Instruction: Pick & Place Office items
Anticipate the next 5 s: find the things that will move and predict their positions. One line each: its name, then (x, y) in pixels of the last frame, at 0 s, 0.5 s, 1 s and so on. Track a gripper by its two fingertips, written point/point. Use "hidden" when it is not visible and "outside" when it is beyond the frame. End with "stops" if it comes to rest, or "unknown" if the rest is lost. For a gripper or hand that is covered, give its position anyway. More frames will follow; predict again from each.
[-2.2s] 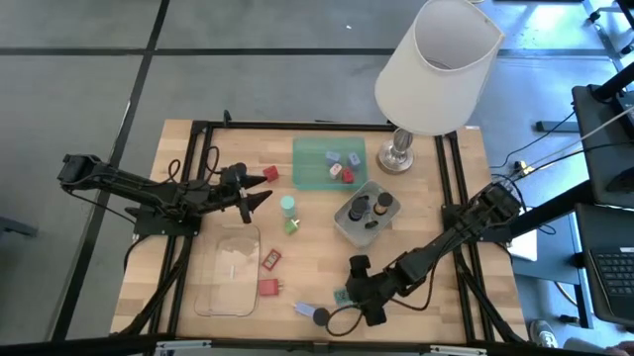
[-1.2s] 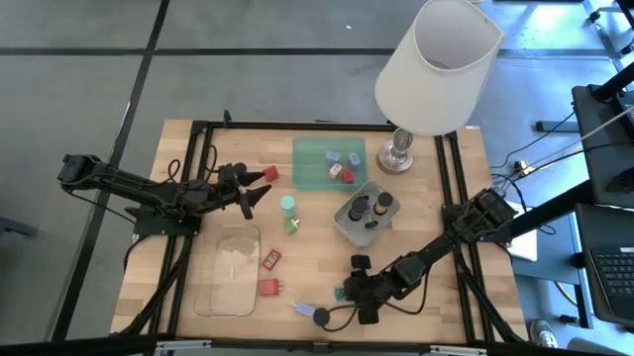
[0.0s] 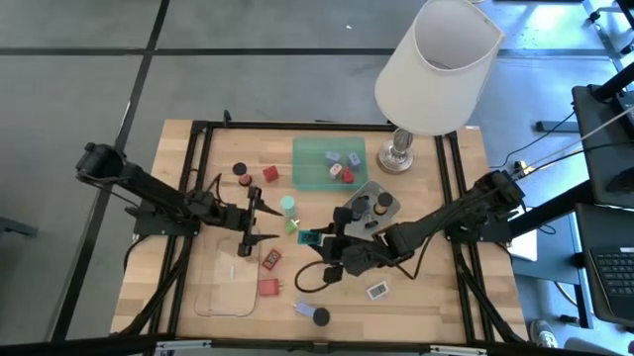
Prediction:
teal rectangular stamp: (309, 237) (307, 238) (307, 236) (306, 235) (306, 234) (308, 235) (308, 221) (312, 240) (256, 249) hidden hidden
robot's left gripper: (284, 217)/(280, 237) (300, 227)/(297, 247) (304, 224)/(301, 247) (304, 221)/(302, 245) (304, 226)/(302, 241) (304, 229)/(303, 241) (304, 215)/(305, 227) (308, 234)/(310, 247) (252, 244)/(258, 253) (233, 248)/(241, 254) (234, 251)/(243, 258)
robot's right gripper: (309, 242)/(312, 230) (307, 243)/(309, 231) (308, 240)/(310, 228) (306, 240)/(308, 227) (307, 240)/(308, 227) (307, 239)/(309, 226) (315, 244)/(322, 217) (375, 260)/(383, 236) (386, 283)/(393, 258) stops

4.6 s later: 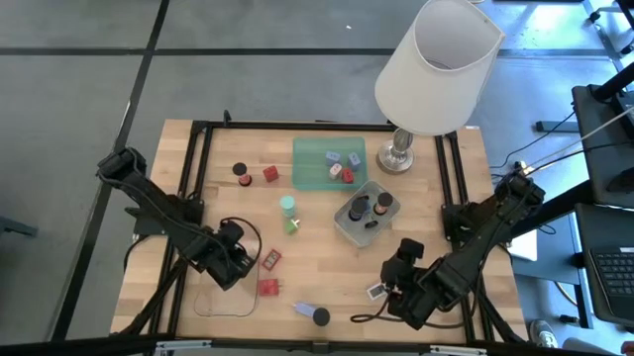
white rectangular stamp: (377, 291) (377, 291) (377, 291) (377, 291) (377, 291) (377, 291) (369, 287) (358, 279) (342, 270) stops
robot's left gripper: (233, 248)/(241, 254) (234, 251)/(243, 258) (234, 251)/(242, 258) (255, 245)/(262, 254) (267, 238)/(274, 248) (276, 237)/(281, 248) (281, 238)/(285, 250) (299, 233)/(303, 245) (324, 261)/(322, 279) (330, 257)/(331, 277) (334, 256)/(334, 277)
robot's right gripper: (385, 286)/(390, 261) (384, 286)/(390, 261) (386, 288)/(391, 263) (388, 297)/(388, 273) (385, 296)/(381, 276) (382, 296)/(378, 279) (380, 295)/(379, 285) (358, 283)/(359, 271) (342, 274)/(344, 261) (339, 269)/(341, 257) (339, 269)/(341, 257)

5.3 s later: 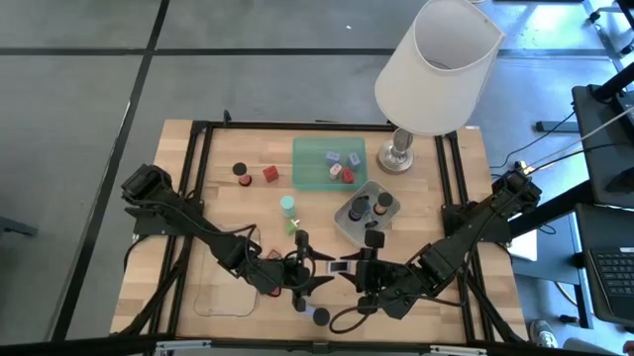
white rectangular stamp: (338, 267) (338, 267) (336, 267) (319, 262) (273, 262) hidden hidden hidden hidden hidden hidden
robot's left gripper: (335, 261)/(334, 278) (334, 261)/(334, 274) (333, 258)/(334, 271) (323, 254)/(325, 266) (258, 265)/(262, 275) (228, 265)/(235, 273) (224, 257)/(232, 265) (226, 257)/(234, 266) (226, 256)/(235, 266) (230, 254)/(238, 264) (259, 214)/(267, 226)
robot's right gripper: (340, 270)/(341, 257) (339, 271)/(341, 258) (343, 285)/(345, 259) (371, 268)/(376, 242) (373, 264)/(379, 240) (371, 260)/(377, 236) (369, 256)/(375, 232) (369, 256)/(375, 232) (369, 256)/(375, 232) (364, 247)/(372, 224) (353, 230)/(367, 210)

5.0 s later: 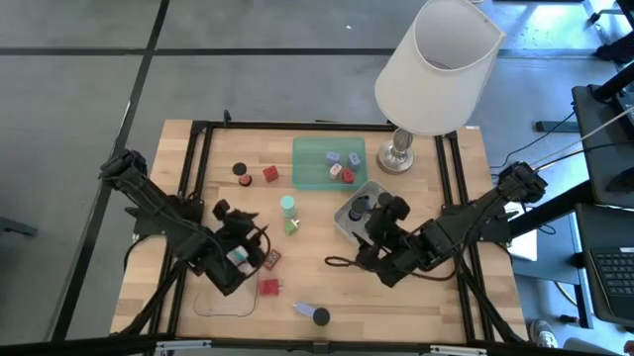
teal sand timer: (288, 207) (288, 207) (288, 207) (288, 207) (288, 207) (288, 206) (289, 205) (289, 202) (318, 206) (342, 211) (350, 215)
robot's left gripper: (259, 214)/(267, 226) (259, 207)/(269, 218) (255, 203)/(264, 214) stops
robot's right gripper: (353, 230)/(367, 210) (317, 226)/(328, 201) (289, 221)/(293, 194) (279, 211)/(284, 187) (279, 211)/(284, 187) (281, 211)/(288, 189) (283, 207)/(289, 191) (283, 203)/(287, 192) (309, 204)/(314, 190) (338, 217)/(344, 204) (345, 219)/(353, 208)

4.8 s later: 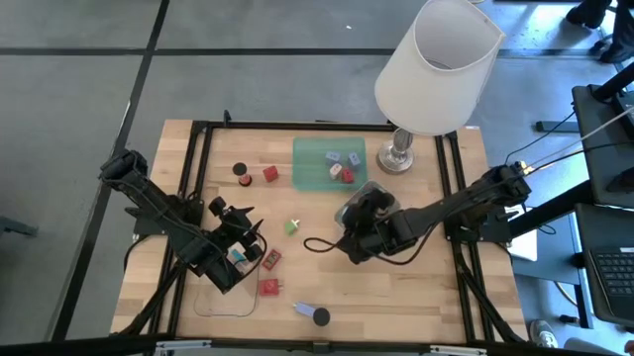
robot's left gripper: (254, 208)/(263, 219) (256, 204)/(264, 214) (256, 203)/(265, 214) (257, 201)/(266, 211) (237, 172)/(248, 180) (229, 159)/(239, 164) (230, 162)/(245, 168) (231, 160)/(248, 165) (234, 159)/(251, 165) (238, 165)/(253, 171) (242, 167)/(252, 172)

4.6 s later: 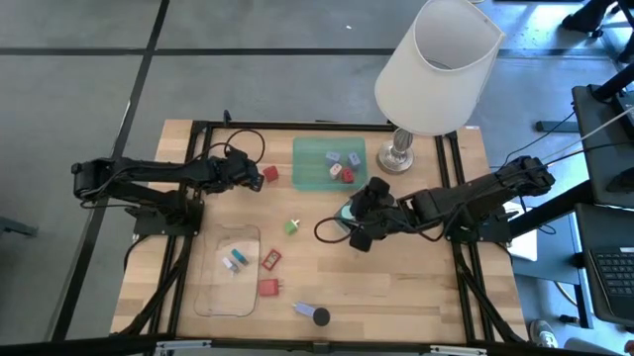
red sand timer with black caps: hidden hidden hidden hidden hidden (298, 213) (300, 213) (301, 213) (300, 212) (316, 212) (343, 212)
robot's left gripper: (239, 166)/(254, 171) (242, 167)/(252, 172) (263, 159)/(273, 165) (287, 178)/(290, 191) (285, 196)/(286, 215) (291, 197)/(291, 216) (293, 200)/(290, 219) (294, 199)/(291, 219) (295, 198)/(293, 220) (286, 167)/(291, 191) (271, 151)/(288, 167)
robot's right gripper: (343, 222)/(351, 198) (343, 220)/(351, 197) (338, 220)/(347, 197) (326, 217)/(333, 191) (313, 231)/(316, 200) (312, 237)/(314, 204) (311, 233)/(313, 201) (311, 227)/(313, 206) (311, 226)/(313, 205) (318, 205)/(324, 186) (341, 216)/(346, 200)

